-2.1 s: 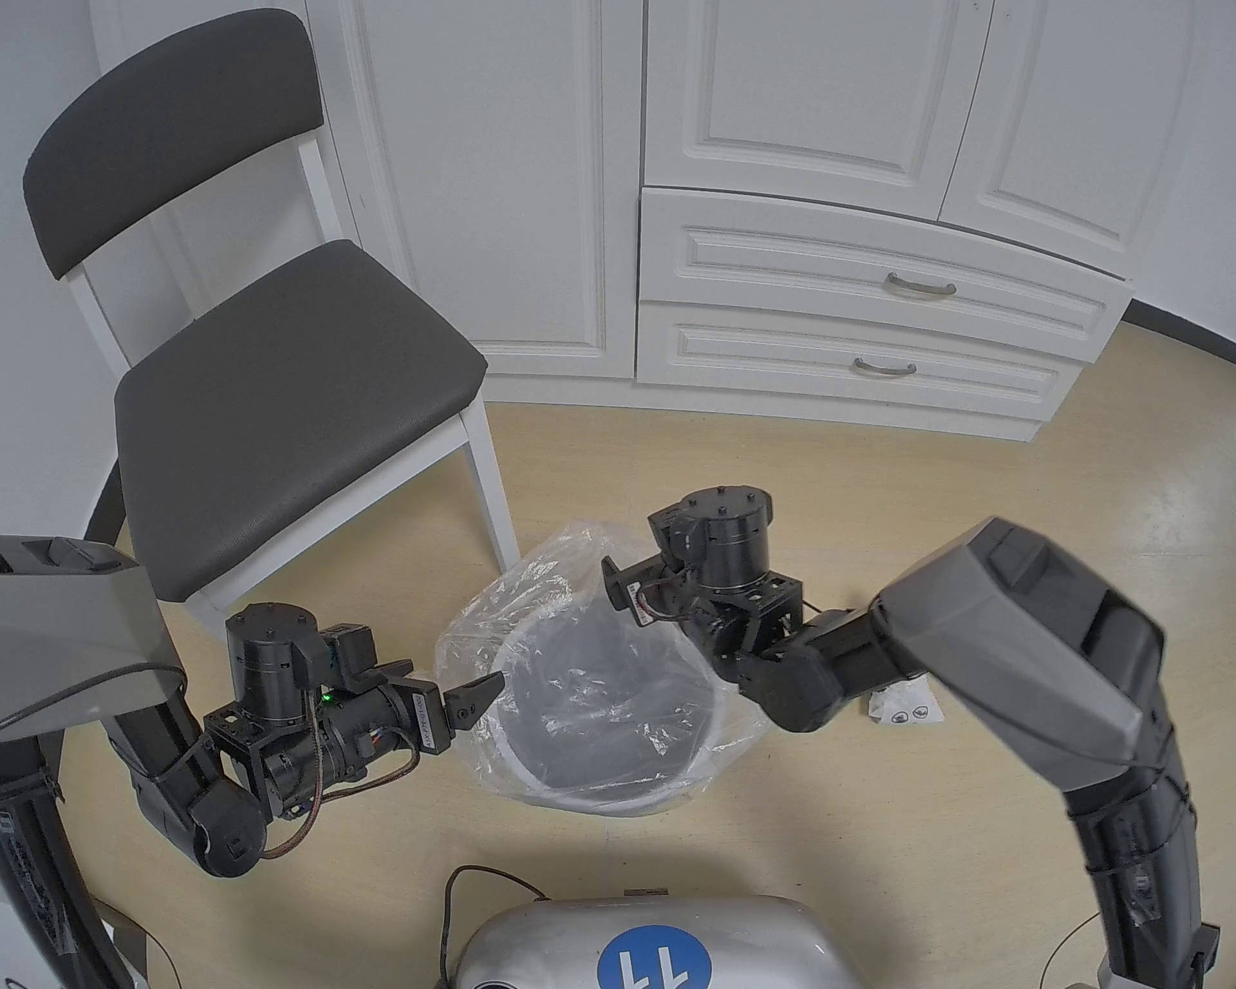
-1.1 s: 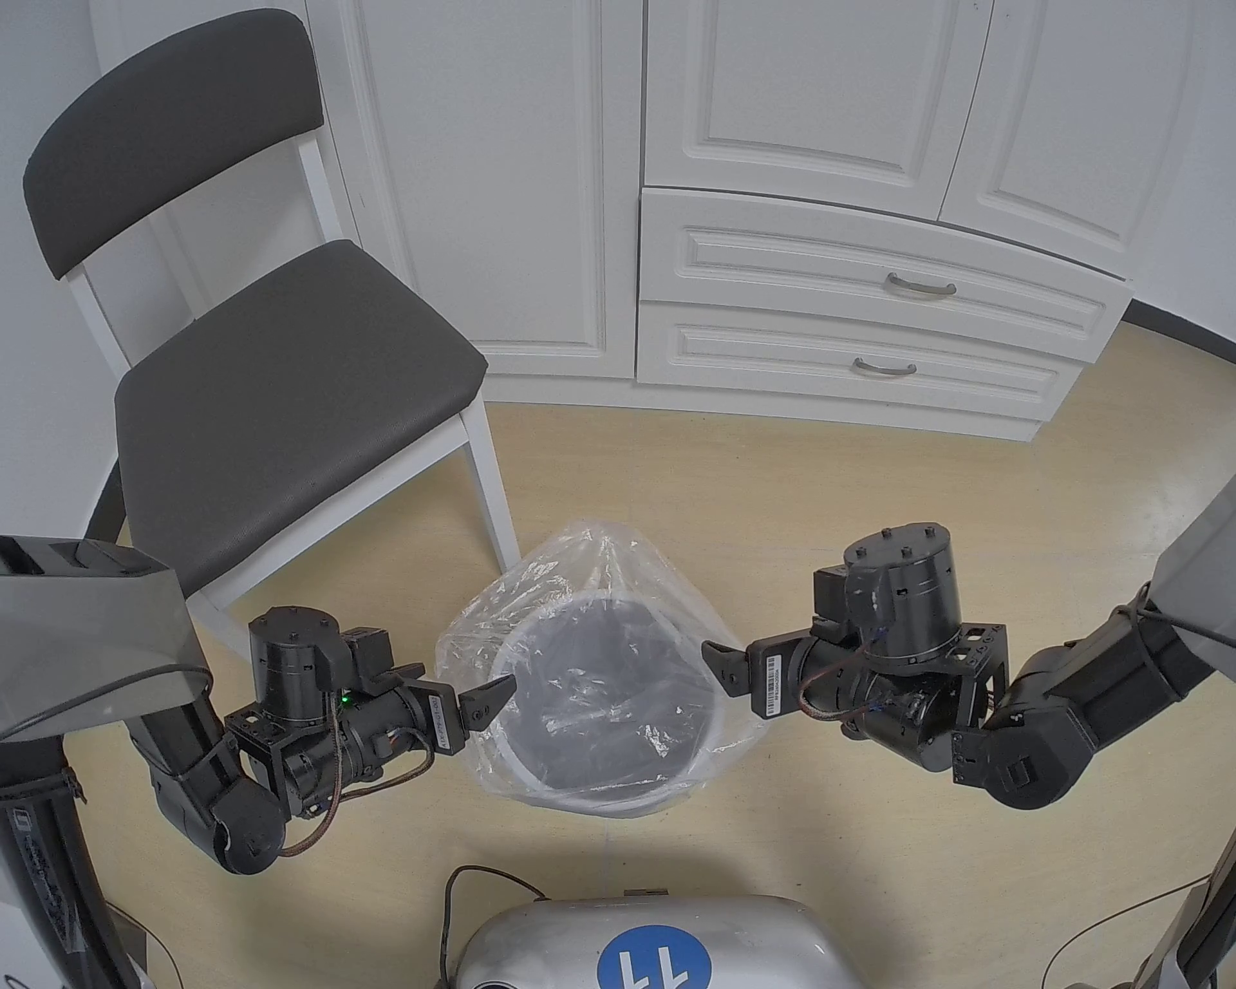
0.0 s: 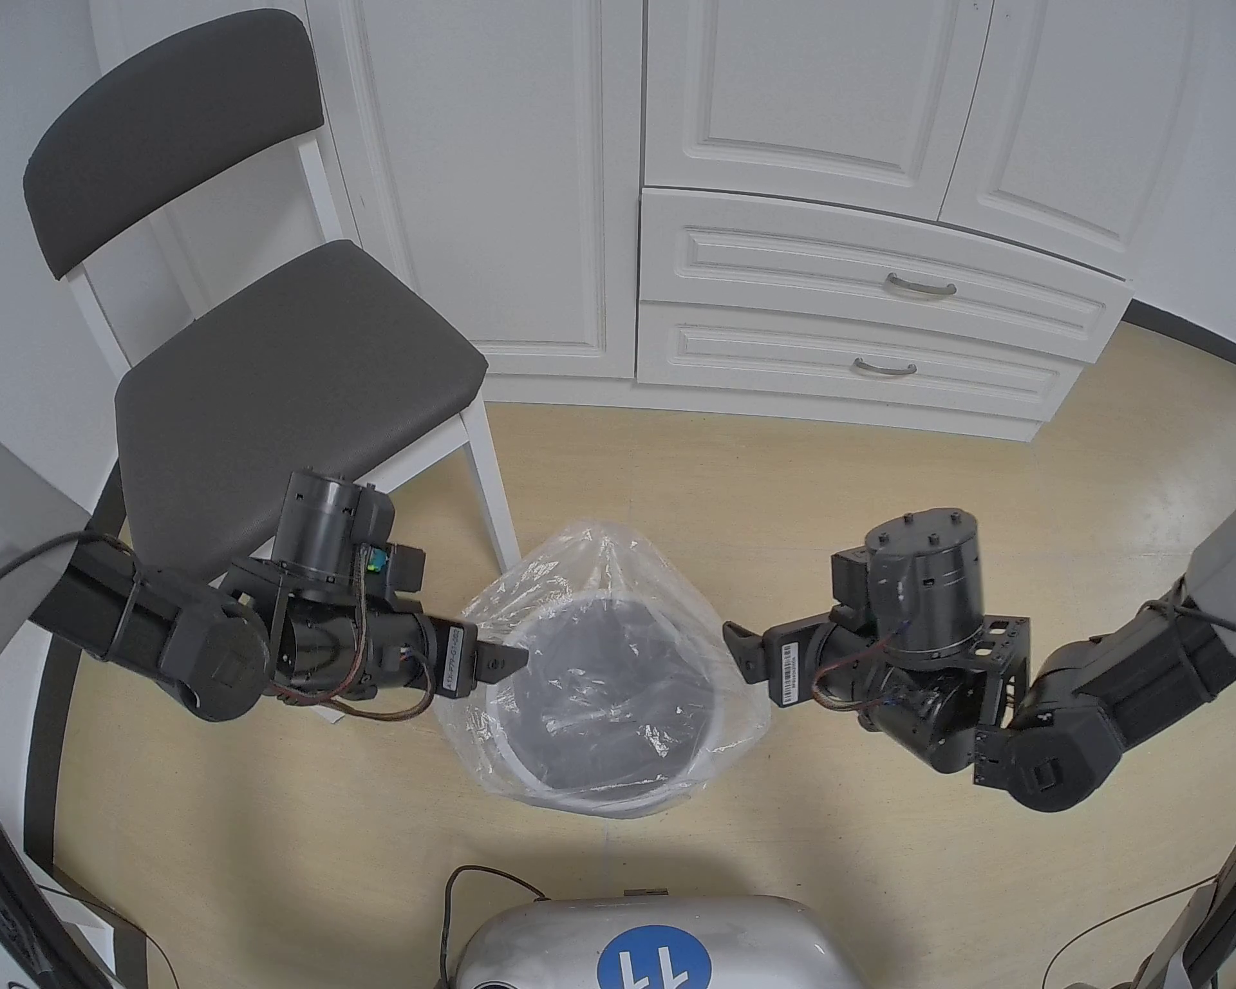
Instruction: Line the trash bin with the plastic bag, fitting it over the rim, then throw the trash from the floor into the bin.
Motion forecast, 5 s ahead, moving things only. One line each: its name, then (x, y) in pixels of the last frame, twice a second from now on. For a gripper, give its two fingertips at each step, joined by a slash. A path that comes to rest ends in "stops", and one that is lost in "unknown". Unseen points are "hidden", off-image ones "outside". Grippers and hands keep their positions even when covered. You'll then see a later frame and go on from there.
clear plastic bag: (601, 678) (597, 678) (597, 678) (596, 678) (597, 681) (601, 686) (603, 698) stops
robot's left gripper: (425, 633)/(522, 656) (435, 566)/(531, 592) (444, 557)/(533, 584) (458, 568)/(539, 588) (461, 569)/(540, 580) (448, 570)/(524, 578) (439, 585)/(514, 593) (419, 601)/(495, 616) (409, 598)/(484, 629) (400, 628)/(467, 668) (414, 658)/(479, 697)
robot's right gripper: (732, 627)/(841, 598) (701, 710)/(803, 674) (684, 629)/(780, 619) (676, 652)/(762, 648) (699, 608)/(781, 613) (715, 596)/(792, 606) (722, 616)/(798, 624) (728, 613)/(806, 621) (734, 654)/(819, 637) (754, 713)/(835, 684) (737, 752)/(815, 721)

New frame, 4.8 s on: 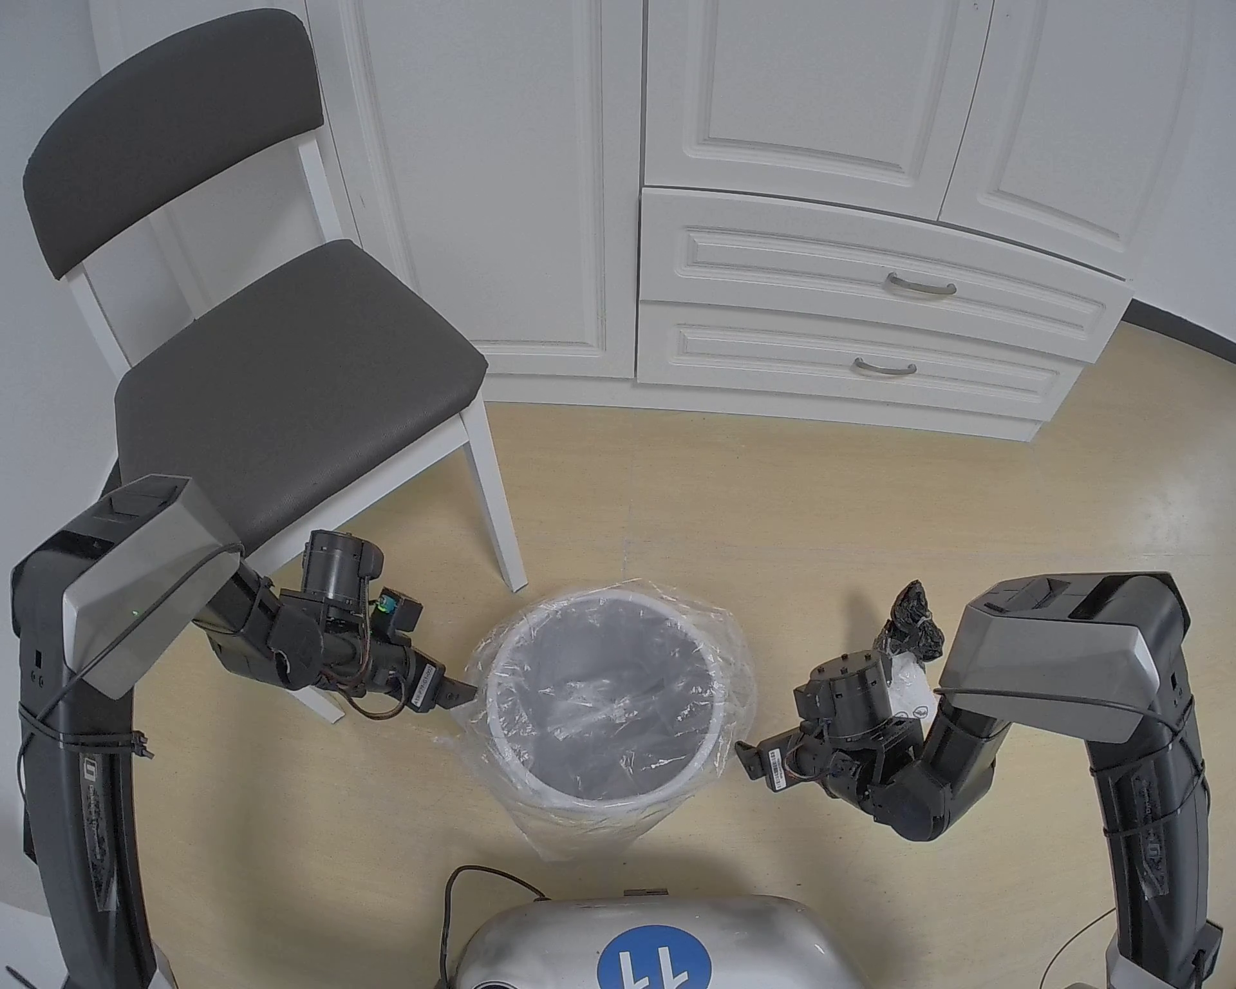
robot's left gripper: (409, 649)/(474, 689) (416, 654)/(485, 687) (436, 629)/(511, 644) (439, 612)/(515, 620) (410, 617)/(484, 643) (402, 602)/(478, 628) stops
robot's right gripper: (743, 743)/(822, 712) (730, 757)/(808, 728) (713, 766)/(792, 738) (701, 811)/(781, 772) (682, 818)/(766, 770) (618, 752)/(713, 733) (621, 722)/(717, 719) (634, 730)/(734, 721) (646, 733)/(742, 725) (629, 812)/(731, 786) (604, 762)/(707, 749)

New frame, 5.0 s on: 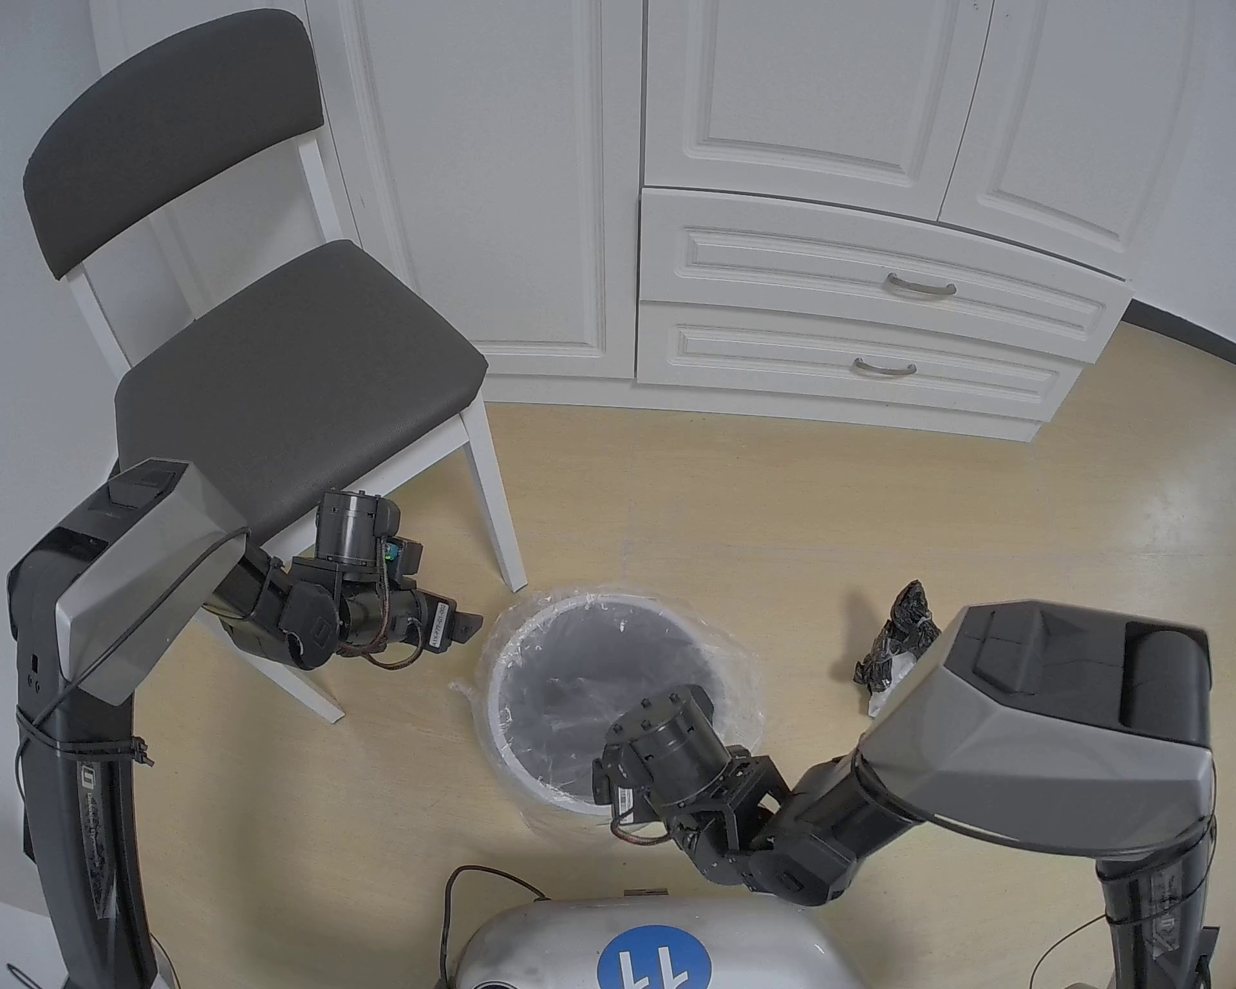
round gray trash bin: (606, 705) (606, 705) (606, 711) (611, 709) (612, 695) (611, 675) (606, 641) stops
clear plastic bag: (614, 705) (614, 705) (614, 713) (619, 713) (617, 700) (613, 680) (605, 641) stops
robot's right gripper: (604, 762)/(707, 749) (641, 739)/(735, 734) (622, 806)/(720, 788) (613, 844)/(711, 820) (660, 810)/(754, 792) (697, 749)/(786, 742) (721, 668)/(801, 684) (749, 687)/(831, 690) (732, 701)/(812, 669) (685, 760)/(756, 709) (652, 738)/(716, 681)

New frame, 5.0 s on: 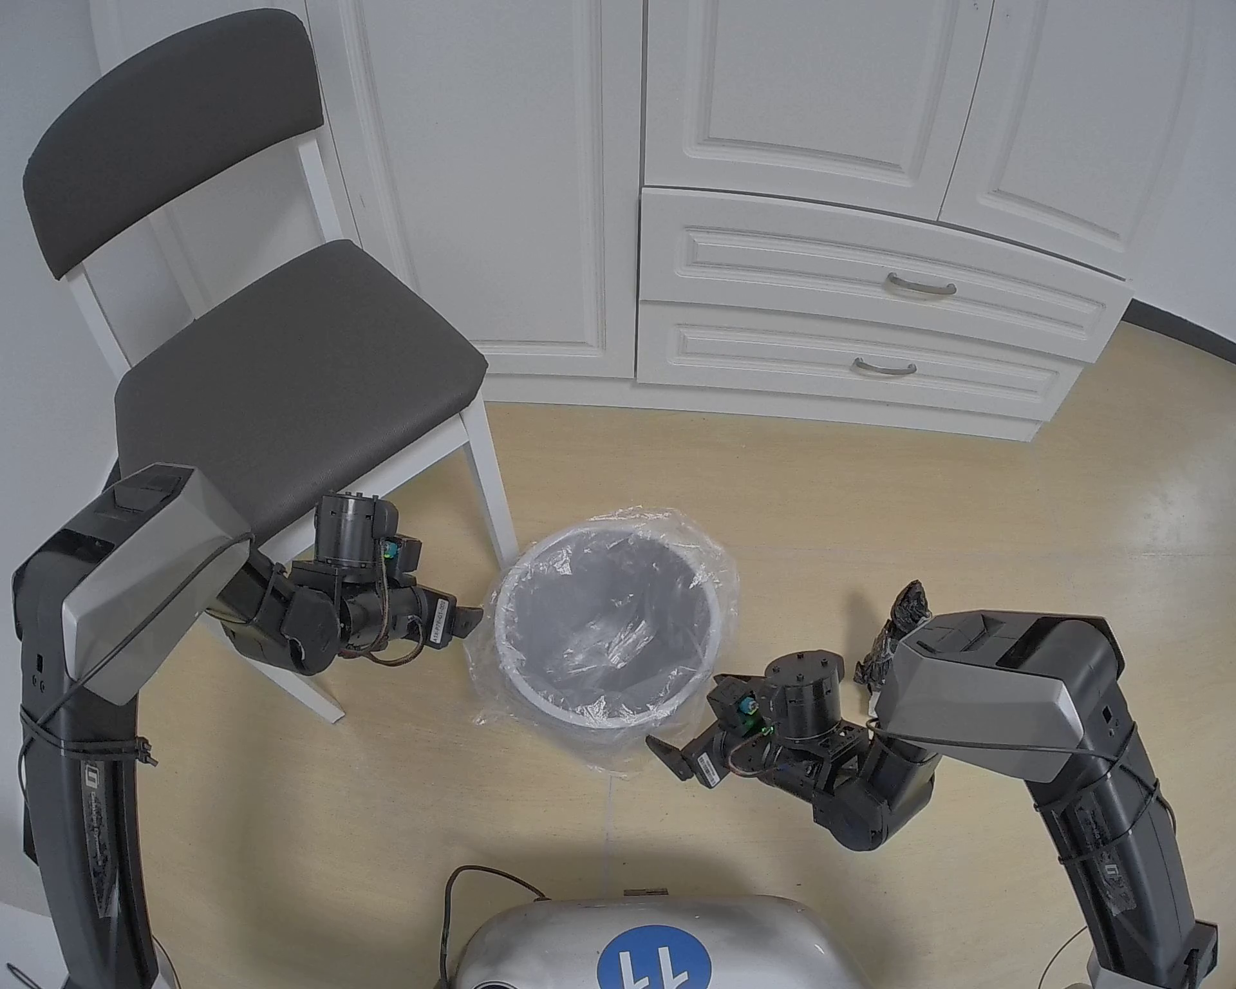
robot's left gripper: (401, 586)/(478, 611) (400, 583)/(477, 608) (400, 582)/(476, 607) (401, 575)/(478, 600) (402, 579)/(479, 604) (403, 580)/(479, 605) (405, 586)/(480, 610) (412, 598)/(485, 620) (442, 611)/(515, 623) (454, 626)/(526, 638) (449, 629)/(521, 640)
robot's right gripper: (652, 738)/(716, 681) (663, 712)/(707, 675) (713, 673)/(716, 670) (725, 642)/(728, 640) (722, 643)/(725, 641) (715, 649)/(733, 636) (712, 664)/(770, 628) (755, 613)/(824, 597) (766, 610)/(836, 602) (769, 635)/(839, 628) (785, 640)/(850, 625)

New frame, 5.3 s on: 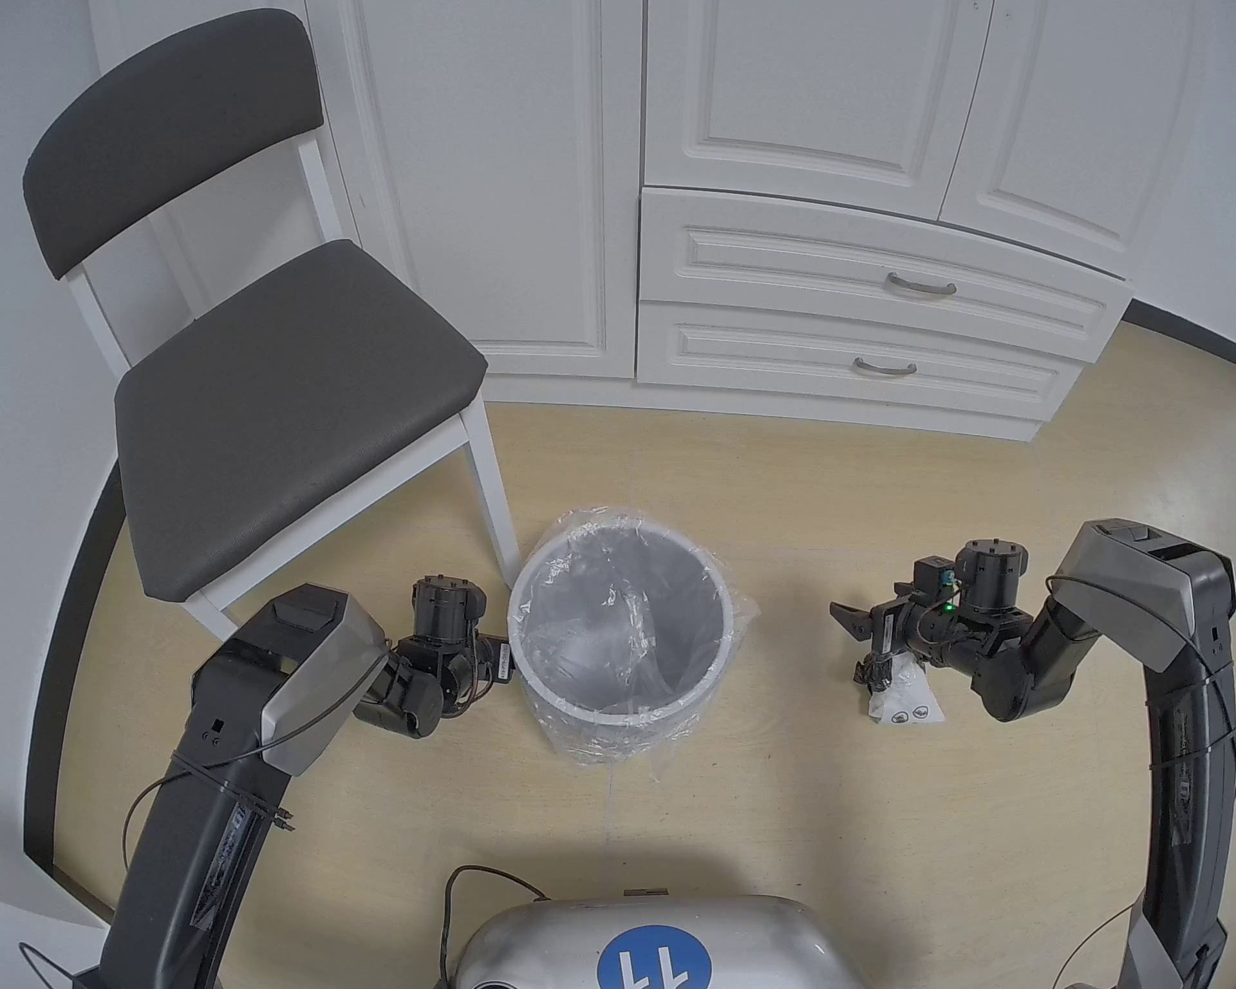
robot's left gripper: (449, 630)/(520, 641) (449, 631)/(521, 643) (450, 631)/(522, 643) (434, 649)/(504, 673) (408, 646)/(472, 695) (402, 619)/(465, 683) (403, 564)/(474, 637) (391, 462)/(490, 518) (391, 401)/(501, 438) (388, 385)/(499, 416) (390, 380)/(502, 410)
robot's right gripper: (834, 608)/(895, 589) (744, 581)/(811, 588) (713, 651)/(781, 655) (734, 644)/(803, 647) (785, 647)/(855, 626) (811, 656)/(885, 608) (809, 647)/(894, 582) (860, 555)/(950, 509) (891, 572)/(967, 557) (901, 583)/(963, 597) (886, 627)/(941, 650)

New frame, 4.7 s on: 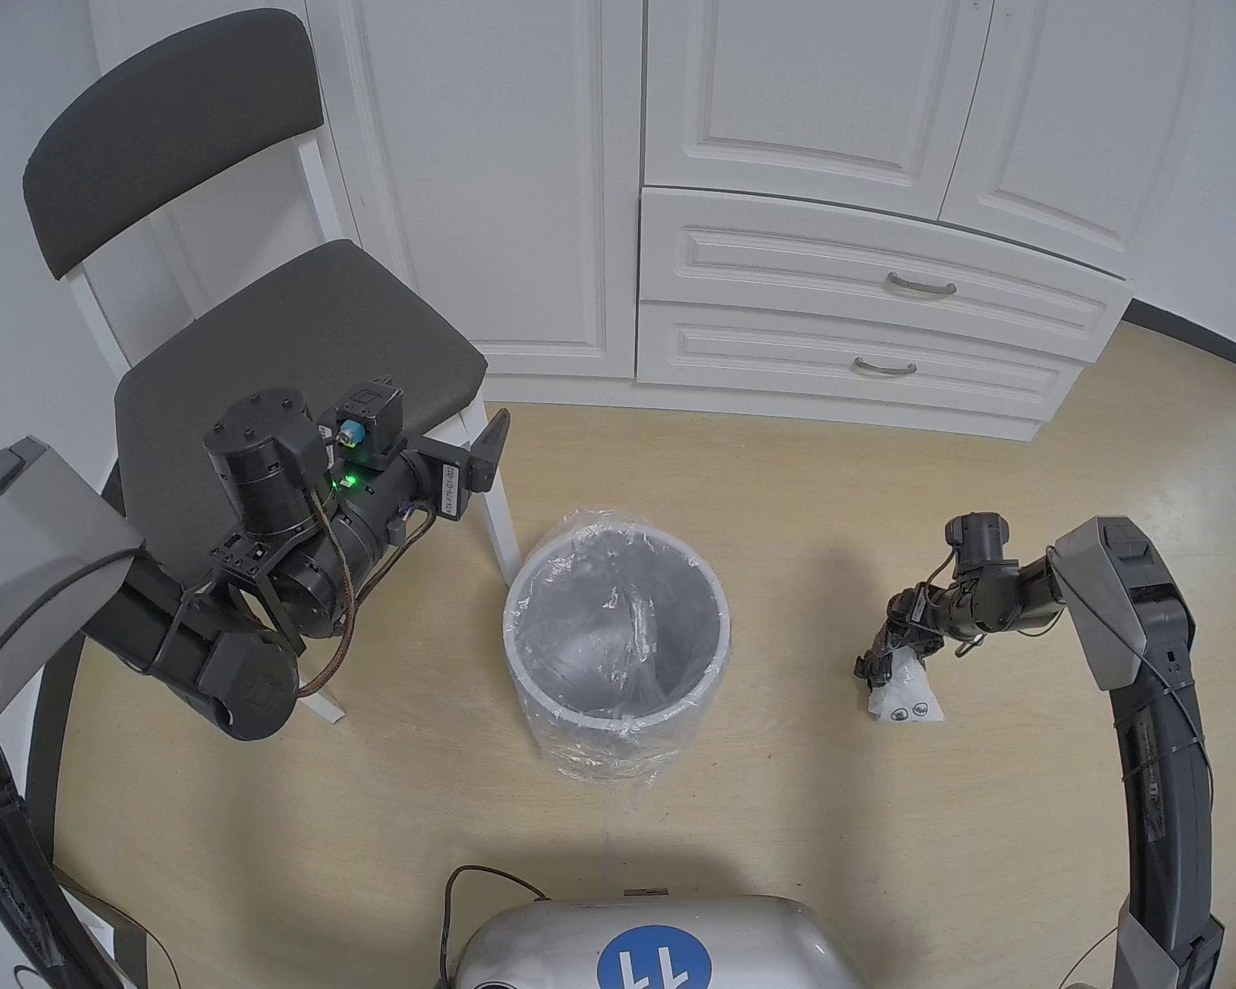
crumpled black wrapper: (898, 637) (871, 634) (848, 632) (846, 635) (846, 634) (828, 630) (825, 636) (825, 636) (825, 636) (821, 643) (817, 653)
crumpled white paper: (904, 690) (899, 684) (890, 678) (887, 683) (886, 684) (867, 680) stops
robot's left gripper: (389, 383)/(501, 414) (391, 378)/(504, 408) (390, 377)/(503, 407) (390, 378)/(503, 408) (391, 384)/(505, 413) (389, 404)/(503, 434) (361, 411)/(478, 437) (343, 397)/(464, 421) (343, 395)/(464, 420) (366, 413)/(488, 443) (368, 415)/(491, 446)
robot's right gripper: (899, 609)/(957, 629) (875, 629)/(930, 651) (856, 607)/(913, 627) (844, 643)/(902, 655) (842, 651)/(896, 663) (879, 653)/(882, 654) (878, 626)/(880, 627) (822, 598)/(887, 609) (793, 627)/(860, 624) (788, 625)/(852, 616) (822, 638)/(826, 637)

